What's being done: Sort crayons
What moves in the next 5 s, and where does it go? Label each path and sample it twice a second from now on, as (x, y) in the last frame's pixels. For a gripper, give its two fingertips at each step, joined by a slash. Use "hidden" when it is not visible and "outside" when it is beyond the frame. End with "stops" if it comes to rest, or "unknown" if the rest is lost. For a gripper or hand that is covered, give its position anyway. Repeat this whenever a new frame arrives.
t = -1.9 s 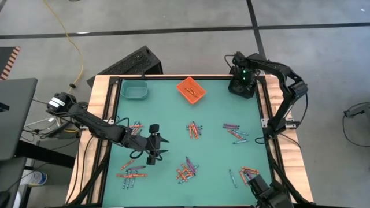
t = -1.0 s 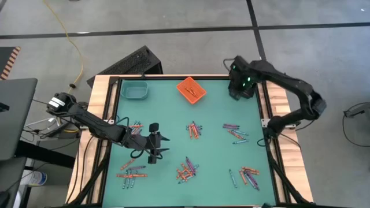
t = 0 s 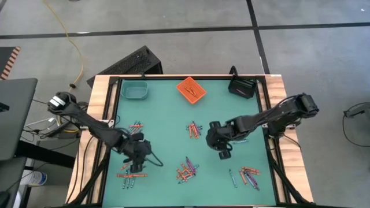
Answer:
orange crayon: (127, 164) hidden hidden hidden hidden hidden hidden hidden (171, 134) (176, 138) (179, 145)
robot's left gripper: (145, 155)/(145, 161) (131, 158)/(133, 164) (129, 158)/(131, 164) (132, 158)/(133, 162) (133, 158)/(134, 160) (134, 159)/(134, 159) (140, 154)/(140, 154) (164, 134)/(164, 134) (178, 134)/(178, 134) (182, 138)/(182, 138) (179, 139)/(179, 139)
robot's right gripper: (211, 148)/(210, 144) (208, 148)/(207, 144) (207, 147)/(206, 142) (207, 147)/(205, 143) (207, 148)/(206, 143) (207, 148)/(206, 144) (206, 148)/(205, 144) (189, 148)/(188, 143) (179, 141)/(177, 136) (177, 138)/(176, 133) (183, 138)/(182, 134)

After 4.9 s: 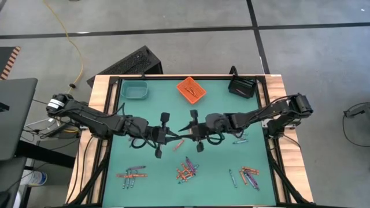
orange crayon: (179, 145) (179, 145) (180, 145) (181, 138) (182, 128) hidden (194, 89) (193, 90) (192, 91) (193, 91) hidden
robot's left gripper: (181, 138)/(181, 138) (170, 136)/(170, 139) (167, 139)/(167, 144) (167, 138)/(167, 144) (160, 139)/(160, 145) (158, 143)/(158, 149) (158, 148)/(158, 153) (156, 153)/(155, 159) (145, 159)/(145, 164) (143, 163)/(143, 168) (143, 165)/(143, 170)
robot's right gripper: (181, 137)/(180, 132) (183, 140)/(182, 136) (183, 146)/(181, 142) (184, 143)/(184, 143) (181, 128)/(181, 128) (190, 93)/(190, 93) (194, 88)/(194, 88) (194, 91)/(194, 91) (193, 92)/(194, 90) (193, 93)/(194, 91) (192, 96)/(193, 93)

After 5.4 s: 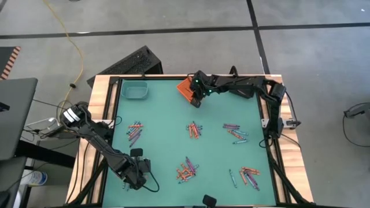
purple crayon: hidden hidden hidden hidden (188, 133) (190, 134) (191, 135) (191, 135) (191, 134) (194, 123) hidden
robot's left gripper: (143, 168)/(143, 168) (146, 161)/(146, 161) (163, 140)/(163, 140) (182, 132)/(182, 132) (193, 131)/(193, 131) (192, 135)/(192, 135) (192, 135)/(192, 135) (192, 135)/(192, 135) (192, 135)/(192, 135) (193, 126)/(192, 129) (180, 132)/(178, 140)
robot's right gripper: (192, 97)/(193, 95) (192, 98)/(193, 96) (198, 100)/(199, 97) (209, 117)/(208, 113) (201, 133)/(201, 129) (195, 133)/(195, 129) (189, 133)/(189, 128) (189, 132)/(189, 128) (186, 131)/(186, 128) (192, 118)/(192, 118) (221, 91)/(222, 91)

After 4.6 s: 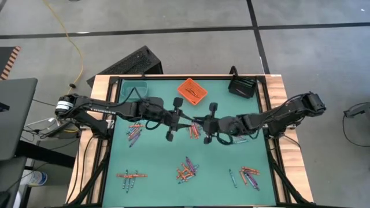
orange crayon: (136, 126) hidden hidden hidden hidden hidden hidden (136, 126) (138, 125) (141, 124) (143, 122)
robot's left gripper: (192, 122)/(191, 128) (179, 134)/(176, 143) (176, 143)/(173, 151) (175, 145)/(173, 153) (175, 144)/(173, 152) (162, 130)/(162, 138) (145, 122)/(145, 129) (142, 122)/(143, 129) (143, 126)/(143, 127) (148, 124)/(148, 125) (157, 121)/(157, 121)
robot's right gripper: (195, 114)/(195, 114) (226, 89)/(226, 89) (242, 84)/(242, 83) (241, 88)/(242, 87) (244, 84)/(246, 81) (236, 94)/(238, 90) (226, 102)/(228, 98) (224, 104)/(225, 100) (223, 103)/(224, 99) (223, 103)/(224, 99) (220, 105)/(222, 101)

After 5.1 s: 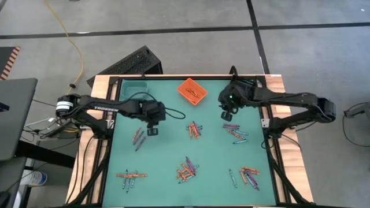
orange crayon: hidden hidden (187, 120) (187, 122) (187, 122) (192, 109) (198, 92) (199, 85) (197, 89) (196, 92) (195, 94)
robot's left gripper: (162, 120)/(162, 120) (186, 117)/(186, 117) (191, 121)/(190, 122) (190, 123)/(190, 123) (190, 122)/(190, 123) (188, 110)/(188, 117) (181, 119)/(182, 127) (180, 137)/(179, 146) (177, 144)/(176, 153) stops
robot's right gripper: (217, 108)/(219, 104) (203, 120)/(204, 115) (193, 123)/(193, 118) (182, 126)/(182, 121) (183, 121)/(183, 121) (187, 107)/(187, 107) (197, 89)/(197, 89) (195, 84)/(195, 84) (194, 90)/(194, 90) (194, 92)/(194, 92) (195, 94)/(196, 93)

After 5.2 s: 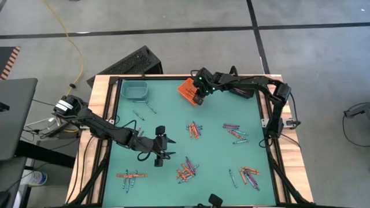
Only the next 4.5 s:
orange crayon: (139, 176) (139, 176) (139, 176) (139, 176) (139, 176) (139, 176) hidden hidden hidden (161, 147)
teal crayon: (134, 179) (134, 179) (134, 179) (134, 179) hidden hidden hidden hidden hidden (145, 178)
robot's left gripper: (176, 144)/(176, 153) (174, 143)/(174, 152) (165, 147)/(164, 155) (153, 161)/(151, 169) (144, 170)/(143, 179) (140, 171)/(139, 180) (142, 172)/(142, 177) (148, 173)/(148, 174) (162, 156)/(162, 156) (170, 137)/(170, 138)
robot's right gripper: (195, 94)/(196, 93) (190, 95)/(191, 93) (193, 117)/(193, 115) (196, 139)/(196, 137) (198, 150)/(197, 148) (198, 154)/(197, 152) (197, 154)/(196, 152) (201, 152)/(200, 150) (205, 146)/(204, 144) (206, 143)/(205, 141)

